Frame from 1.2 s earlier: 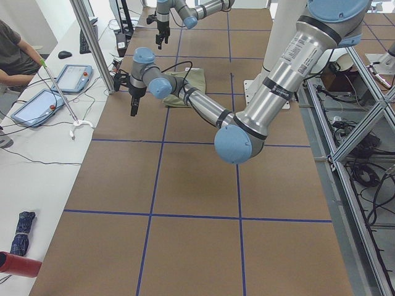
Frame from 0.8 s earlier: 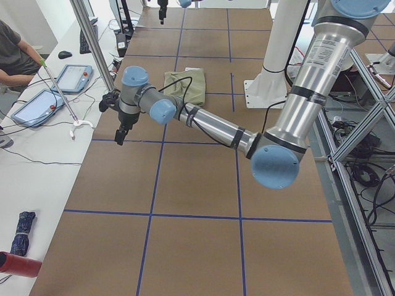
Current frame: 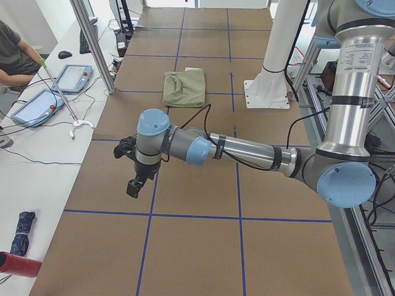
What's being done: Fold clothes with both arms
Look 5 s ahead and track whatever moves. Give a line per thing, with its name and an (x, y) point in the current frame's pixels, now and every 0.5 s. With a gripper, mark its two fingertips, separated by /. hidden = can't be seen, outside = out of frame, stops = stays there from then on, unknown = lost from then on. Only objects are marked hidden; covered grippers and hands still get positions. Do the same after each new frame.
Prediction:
robot's left gripper: (135, 196)/(150, 180) (155, 211)/(167, 192) (173, 222)/(180, 201) (173, 224)/(180, 203) (173, 224)/(180, 202) (172, 223)/(179, 201) (172, 223)/(179, 201) (176, 221)/(178, 199) stops
robot's right gripper: (187, 2)/outside (195, 6)/(193, 1) (197, 5)/(196, 1) (199, 4)/outside (195, 1)/outside (193, 4)/outside stops

